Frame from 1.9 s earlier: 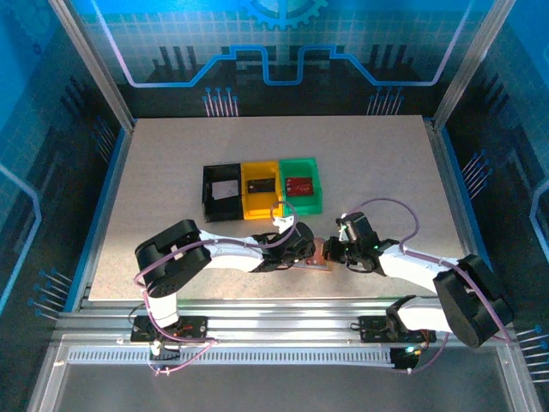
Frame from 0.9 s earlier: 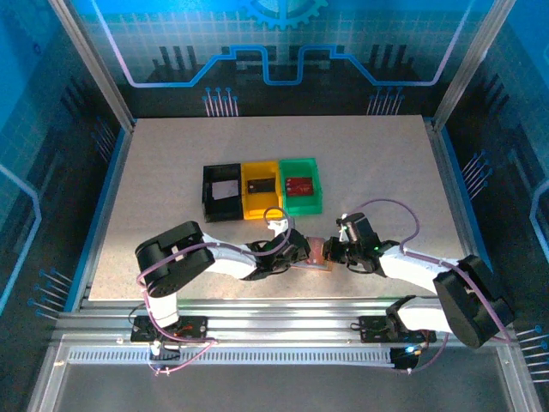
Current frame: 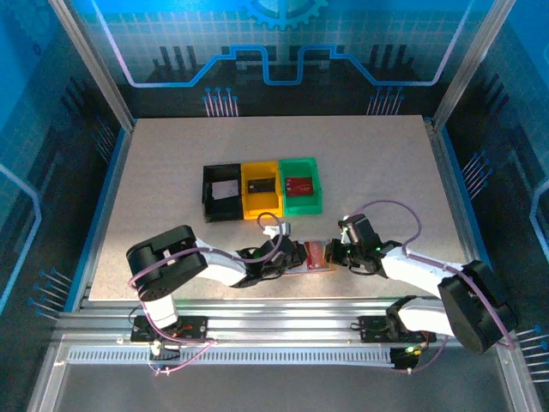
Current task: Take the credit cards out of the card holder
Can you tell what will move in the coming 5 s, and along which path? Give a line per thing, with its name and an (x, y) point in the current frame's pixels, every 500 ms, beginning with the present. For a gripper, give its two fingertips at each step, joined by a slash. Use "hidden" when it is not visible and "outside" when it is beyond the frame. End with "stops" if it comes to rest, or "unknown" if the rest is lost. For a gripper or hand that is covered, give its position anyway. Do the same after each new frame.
red credit card: (314, 254) (309, 252) (304, 250) (302, 250) (306, 249) (308, 249) (312, 244) (320, 237) (324, 237) (329, 236) (332, 234)
robot's left gripper: (305, 251)/(305, 251) (298, 249)/(298, 249) (296, 244)/(296, 244) (294, 241)/(294, 241) (298, 242)/(298, 242) (298, 243)/(299, 243) (290, 239)/(298, 238) (295, 254)/(306, 254) (310, 253)/(319, 252) (320, 246)/(326, 245) (316, 247)/(323, 246)
robot's right gripper: (327, 253)/(327, 253) (328, 254)/(328, 254) (328, 252)/(333, 253) (314, 247)/(325, 246) (306, 252)/(315, 249) (307, 252)/(310, 251) (311, 248)/(311, 248) (324, 237)/(324, 237) (329, 238)/(329, 238) (327, 238)/(327, 238) (333, 236)/(333, 236)

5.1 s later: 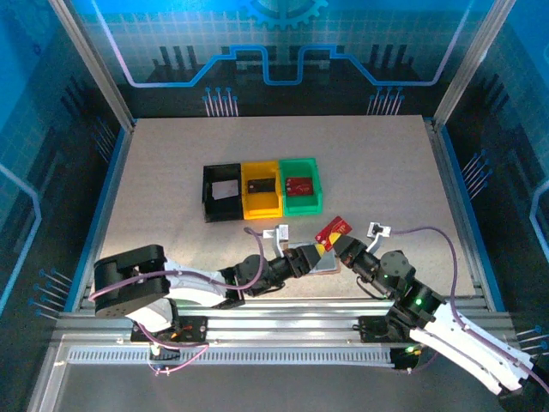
red credit card: (333, 233) (329, 231) (330, 230) (317, 224) (302, 202) (297, 192) (298, 192) (300, 194) stops
robot's left gripper: (317, 248)/(323, 248) (324, 246)/(328, 245) (327, 244)/(327, 244) (318, 239)/(318, 239) (291, 208)/(291, 208) (302, 199)/(302, 199) (302, 201)/(302, 201) (304, 202)/(304, 202) (300, 200)/(302, 200) (298, 197)/(306, 195) (293, 187)/(303, 185)
robot's right gripper: (332, 235)/(332, 235) (328, 234)/(328, 234) (329, 233)/(329, 233) (332, 231)/(342, 235) (346, 240)/(374, 239) (344, 249)/(373, 244) (345, 249)/(373, 244) stops

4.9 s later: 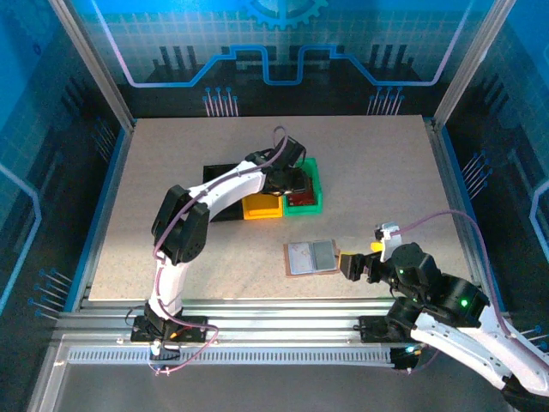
robot's left gripper: (294, 189)/(303, 187) (286, 206)/(298, 204) (287, 252)/(299, 249) (285, 263)/(297, 260) (280, 269)/(291, 266) stops
robot's right gripper: (342, 253)/(370, 246) (335, 257)/(362, 250) (331, 261)/(350, 259) (325, 260)/(341, 260) (316, 259)/(326, 259) (309, 257)/(318, 257) (306, 255)/(313, 255) (304, 253)/(310, 253) (308, 253)/(315, 252) (306, 252)/(311, 252) (307, 252)/(308, 252)

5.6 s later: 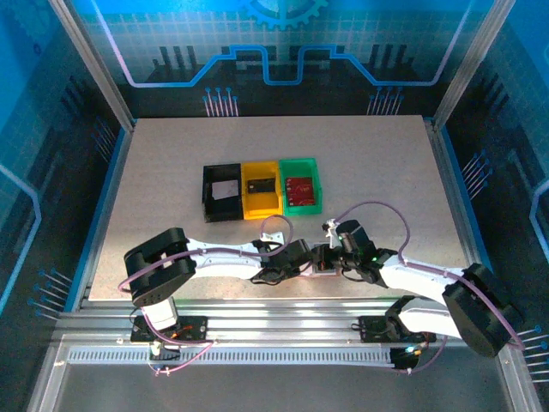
white patterned credit card: (308, 259) (313, 257) (319, 255) (318, 248) (314, 239) (311, 233) (307, 238) (308, 243) (308, 246) (307, 249) (278, 240)
robot's left gripper: (278, 273)/(290, 270) (278, 273)/(290, 270) (278, 272)/(290, 269) (274, 271)/(286, 267) (276, 267)/(287, 262) (302, 258)/(309, 255) (308, 253)/(313, 250) (309, 252)/(311, 250) (309, 251)/(311, 250) (309, 252)/(309, 251) (289, 247)/(289, 247)
robot's right gripper: (311, 254)/(311, 254) (317, 254)/(317, 254) (325, 252)/(325, 252) (328, 242)/(328, 242) (324, 235)/(324, 235) (323, 229)/(323, 229) (318, 235)/(318, 235) (319, 240)/(319, 240) (319, 246)/(319, 246) (320, 248)/(320, 248) (326, 243)/(342, 244)

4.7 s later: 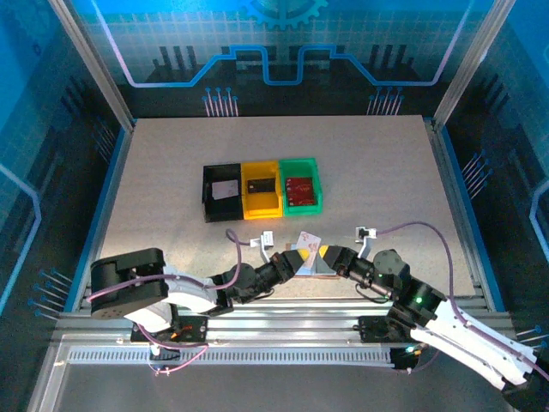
white patterned credit card: (306, 250) (260, 234) (223, 229) (222, 202) (222, 193) (223, 194) (224, 195) (226, 196) (227, 197) stops
robot's left gripper: (307, 253)/(307, 252) (261, 237)/(261, 237) (225, 232)/(225, 232) (223, 205)/(224, 205) (222, 191)/(222, 191) (226, 193)/(226, 193) (227, 196)/(228, 196) (232, 195)/(232, 195) (231, 194)/(233, 194) (227, 181)/(231, 181) (234, 169)/(241, 170)
robot's right gripper: (321, 248)/(324, 250) (328, 246)/(353, 243) (338, 244)/(368, 234) (347, 240)/(379, 225) (348, 246)/(379, 232) stops

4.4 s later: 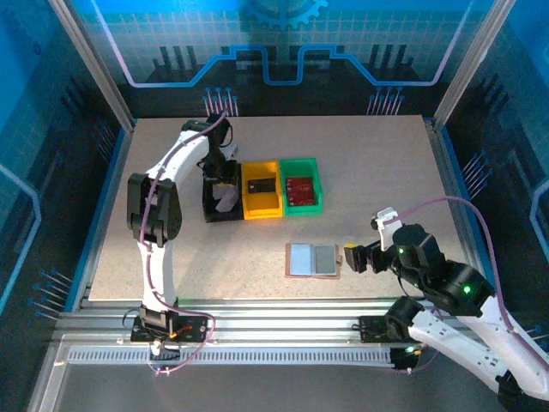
robot's left gripper: (228, 186)/(232, 186) (225, 159)/(231, 160) (254, 238)/(266, 238) (272, 258)/(285, 257) (284, 265)/(297, 263) (287, 268)/(299, 266) (292, 269)/(304, 266) stops
robot's right gripper: (349, 245)/(380, 230) (349, 245)/(380, 231) (328, 249)/(357, 237) (328, 260)/(347, 257) (329, 261)/(341, 260) (329, 262)/(338, 262) (330, 259)/(339, 259) stops

